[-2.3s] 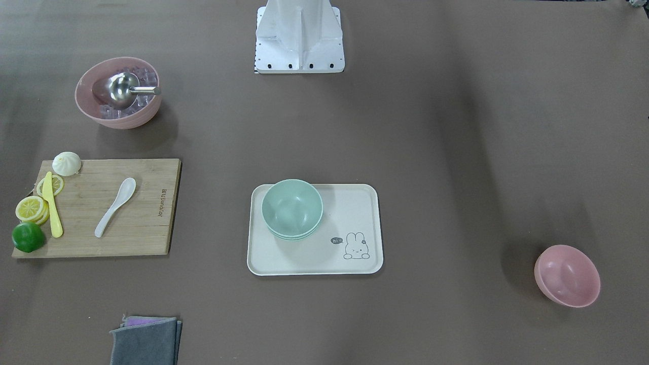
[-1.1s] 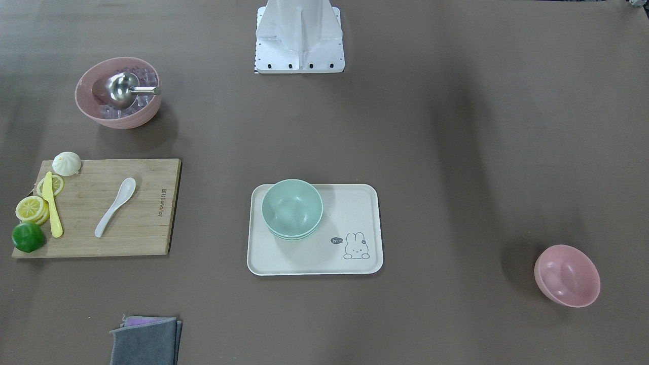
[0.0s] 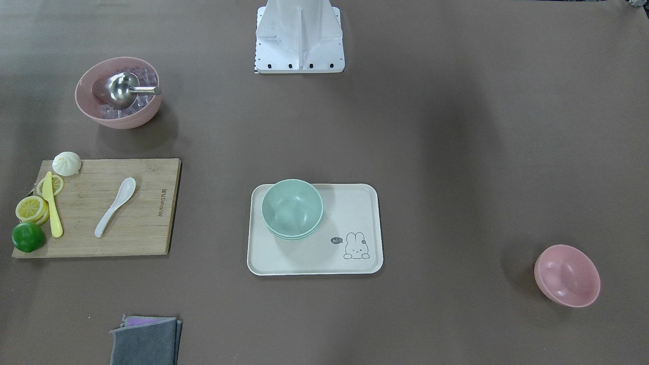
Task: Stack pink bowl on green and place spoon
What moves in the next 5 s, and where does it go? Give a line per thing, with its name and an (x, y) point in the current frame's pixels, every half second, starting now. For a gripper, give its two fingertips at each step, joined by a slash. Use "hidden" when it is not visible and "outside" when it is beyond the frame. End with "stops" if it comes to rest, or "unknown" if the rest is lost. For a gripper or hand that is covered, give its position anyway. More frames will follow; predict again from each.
small pink bowl: (567, 276) (567, 276) (567, 276) (567, 276) (567, 276) (567, 276) (564, 274) (559, 272) (507, 254) (427, 227) (356, 209)
robot's left gripper: outside outside outside/(648, 174) (643, 232)/(599, 218) (633, 262)/(589, 254) (622, 274)/(582, 270) (606, 275)/(586, 273) (595, 274)/(592, 274) (572, 270)/(569, 270) (469, 233)/(467, 233) (374, 201)/(372, 201)

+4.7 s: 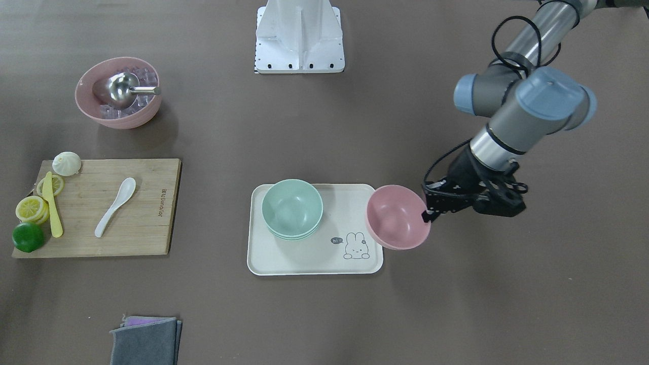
small pink bowl: (398, 217) (331, 204) (286, 198) (290, 204) stops
robot's left gripper: (428, 220)/(426, 219) (347, 194)/(345, 193) (317, 194)/(315, 194) (322, 199)/(319, 200) (325, 203)/(323, 203) (326, 203)/(324, 204) (326, 203)/(323, 203) (368, 198)/(335, 197) (517, 194)/(475, 184) outside/(631, 161) outside
robot's right gripper: outside outside outside outside outside outside outside outside (32, 215)/outside (65, 214)/(23, 212) (93, 213)/(53, 208)

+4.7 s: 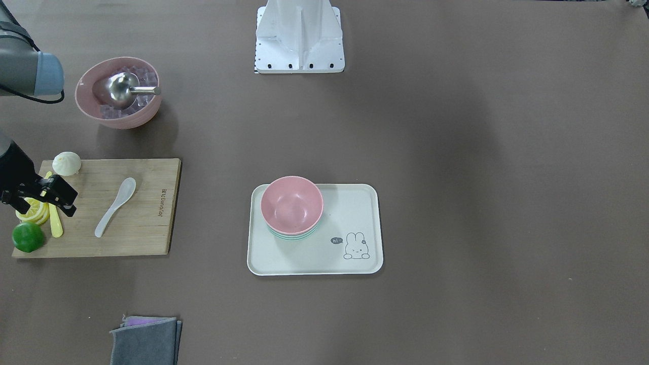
white spoon: (117, 205) (117, 205) (117, 205) (117, 205) (117, 206) (152, 208) (198, 211) (269, 204) (278, 205) (280, 206) (282, 208)
robot's right gripper: (73, 214)/(31, 211) (109, 214)/(73, 207) (126, 217)/(97, 207) (117, 222)/(103, 216) (116, 222)/(110, 219) (139, 231)/(132, 229) (197, 229)/(190, 228) (264, 218)/(257, 216) (285, 216)/(278, 214) (284, 216)/(277, 214) (295, 220)/(262, 209)

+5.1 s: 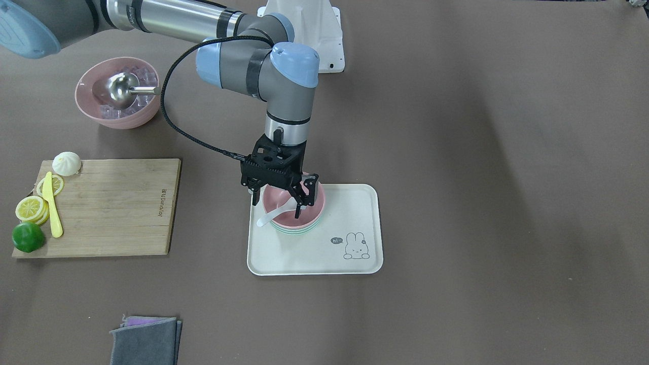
robot's right gripper: (296, 221)/(257, 209) (237, 240)/(193, 230) (120, 244)/(68, 241) outside outside outside outside stops

